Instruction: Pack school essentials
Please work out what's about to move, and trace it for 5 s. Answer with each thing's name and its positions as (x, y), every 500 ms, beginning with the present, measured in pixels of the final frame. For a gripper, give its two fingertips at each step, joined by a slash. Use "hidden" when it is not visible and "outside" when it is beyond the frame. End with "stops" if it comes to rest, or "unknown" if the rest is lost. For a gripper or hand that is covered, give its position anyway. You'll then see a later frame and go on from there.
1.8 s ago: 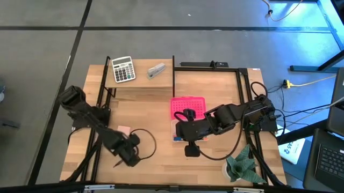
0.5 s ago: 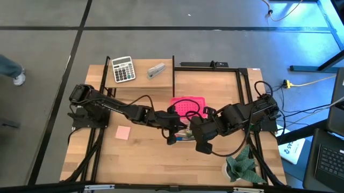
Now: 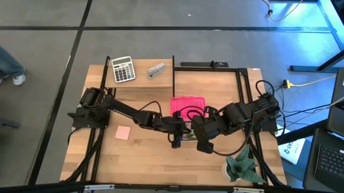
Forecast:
robot's left gripper: (190, 131)/(190, 133) (184, 135)/(184, 136) (184, 135)/(184, 137) (184, 134)/(184, 137) (168, 131)/(169, 134) (134, 128)/(136, 130) (124, 136)/(126, 138) (120, 136)/(122, 138) (121, 138)/(122, 140) (124, 133)/(125, 136) (123, 132)/(123, 134)
robot's right gripper: (198, 132)/(198, 132) (198, 132)/(198, 132) (198, 132)/(198, 132) (198, 132)/(198, 132) (198, 132)/(198, 132) (194, 134)/(194, 134) (190, 137)/(190, 134) (188, 141)/(188, 132) (185, 141)/(185, 132) stops

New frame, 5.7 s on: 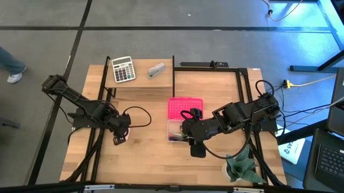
robot's left gripper: (123, 132)/(123, 135) (123, 131)/(124, 135) (123, 125)/(127, 137) stops

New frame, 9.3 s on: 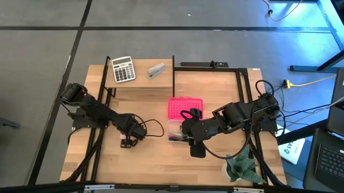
pink sticky note pad: (127, 134) (135, 137) hidden (169, 130) (171, 131) stops
robot's left gripper: (130, 128)/(128, 140) (138, 131)/(138, 144) (154, 129)/(155, 142) (172, 122)/(174, 135) (174, 126)/(175, 138) (175, 125)/(176, 137) (175, 125)/(176, 137) (175, 125)/(175, 138) (175, 124)/(176, 138) (172, 120)/(174, 134) (158, 117)/(160, 132)
robot's right gripper: (183, 141)/(183, 132) (183, 141)/(183, 132) (190, 140)/(190, 131) (195, 134)/(195, 125) (194, 134)/(195, 125) (194, 134)/(195, 125) (189, 136)/(190, 127) (185, 137)/(186, 128) stops

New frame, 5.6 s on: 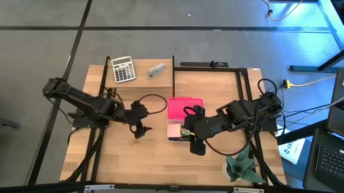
robot's left gripper: (150, 114)/(152, 128) (152, 114)/(155, 127) (152, 109)/(156, 122) (153, 108)/(155, 114) (154, 108)/(154, 109) (158, 109)/(158, 109) (158, 110)/(158, 110) (158, 113)/(159, 114) (160, 119)/(162, 121) (164, 123)/(166, 124) (164, 122)/(167, 123)
robot's right gripper: (183, 138)/(184, 129) (176, 138)/(176, 129) (181, 116)/(183, 112) (191, 109)/(191, 109) (201, 106)/(201, 106) (201, 100)/(201, 100) (197, 96)/(198, 95) (198, 97)/(199, 95) stops

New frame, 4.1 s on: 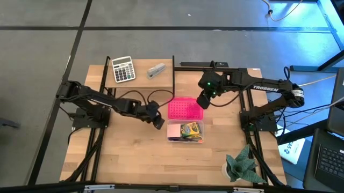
robot's left gripper: (160, 120)/(163, 122) (166, 122)/(168, 124) (164, 122)/(167, 123) (167, 122)/(170, 123) stops
robot's right gripper: (198, 99)/(201, 94) (198, 99)/(201, 93) (198, 99)/(201, 94) (198, 99)/(201, 94) (198, 99)/(201, 94) (199, 100)/(202, 94) (202, 100)/(204, 93) (203, 96)/(205, 91) (205, 99)/(207, 94) (201, 102)/(203, 97) (196, 102)/(197, 97)

